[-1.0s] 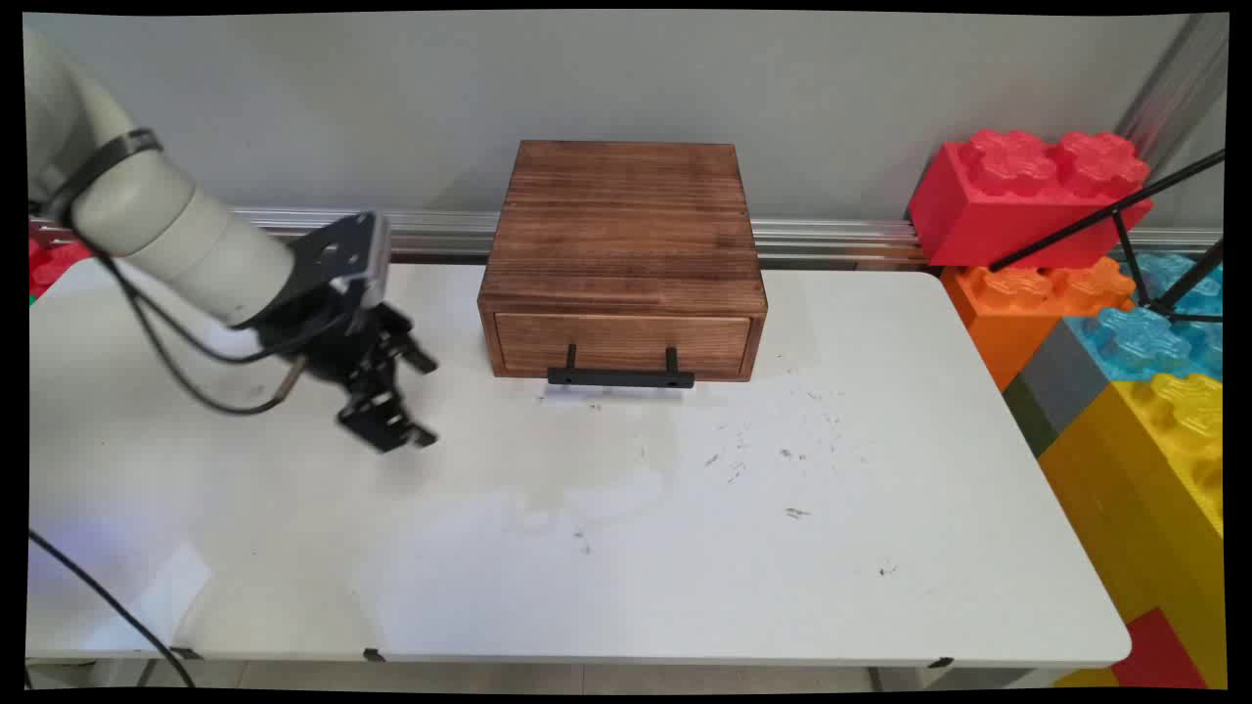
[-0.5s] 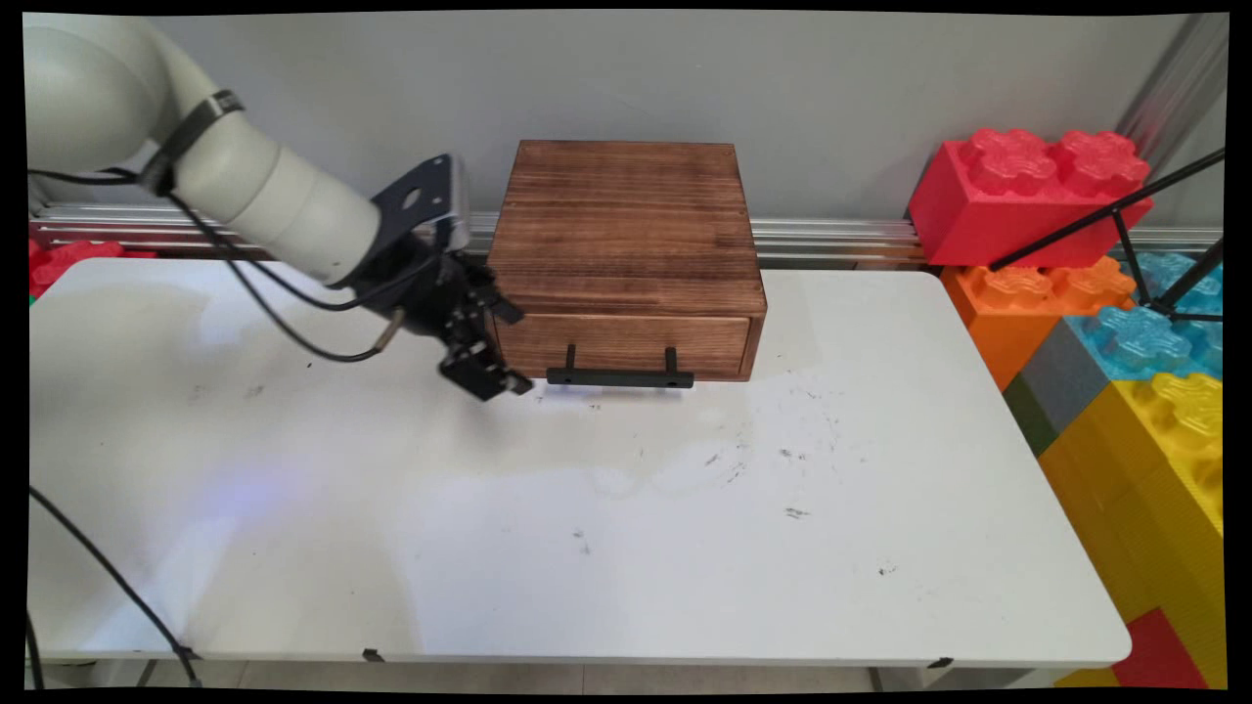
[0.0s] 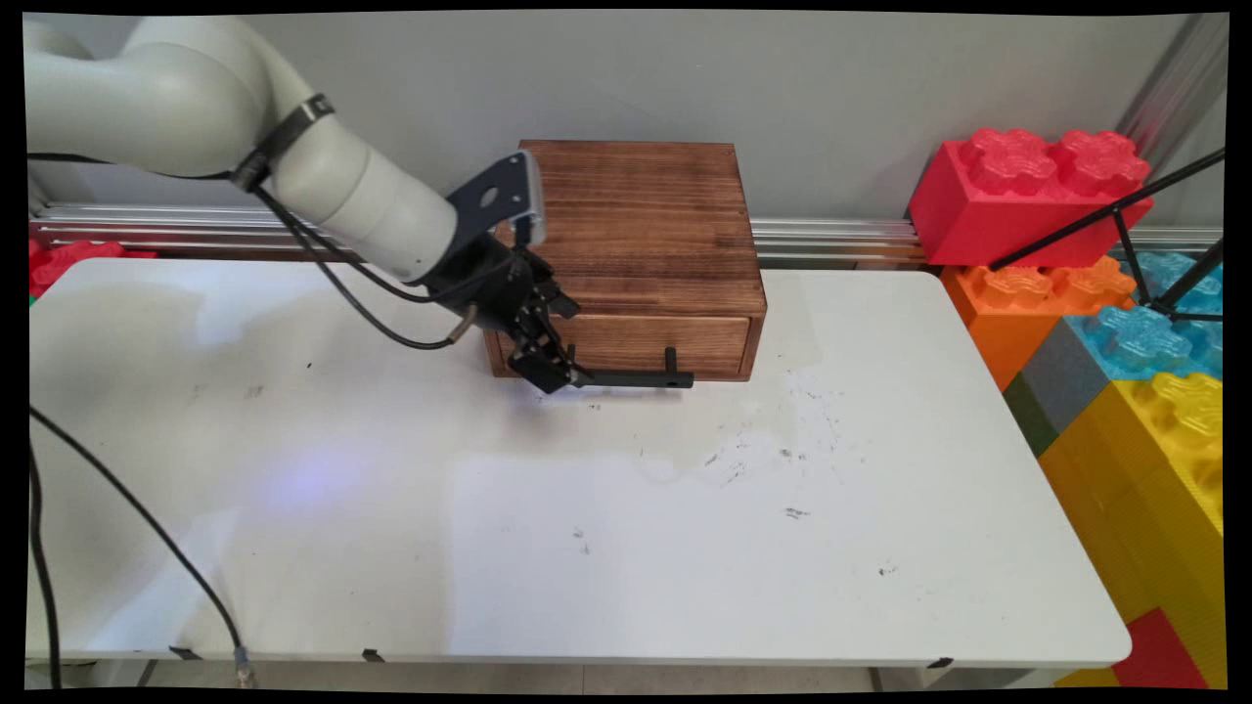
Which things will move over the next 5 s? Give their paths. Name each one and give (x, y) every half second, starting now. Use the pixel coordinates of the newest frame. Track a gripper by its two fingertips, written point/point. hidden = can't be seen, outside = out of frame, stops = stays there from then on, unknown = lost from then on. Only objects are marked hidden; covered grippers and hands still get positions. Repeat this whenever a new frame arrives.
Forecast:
wooden drawer with black handle: (624, 266) (624, 266) (624, 266) (624, 266) (624, 266) (624, 266) (624, 270) (624, 289) (624, 310) (624, 334) (624, 354)
small blue packet: hidden hidden hidden hidden hidden hidden hidden (642, 310) (642, 331) (642, 351) (642, 372)
black robot gripper: (575, 309)/(587, 377) (598, 327)/(607, 396) (610, 336)/(620, 405) (612, 347)/(621, 415) (614, 358)/(621, 425) (616, 368)/(622, 435) (618, 379)/(626, 448) (616, 405)/(626, 477) (618, 432)/(630, 509) (618, 463)/(632, 544) (616, 491)/(630, 575)

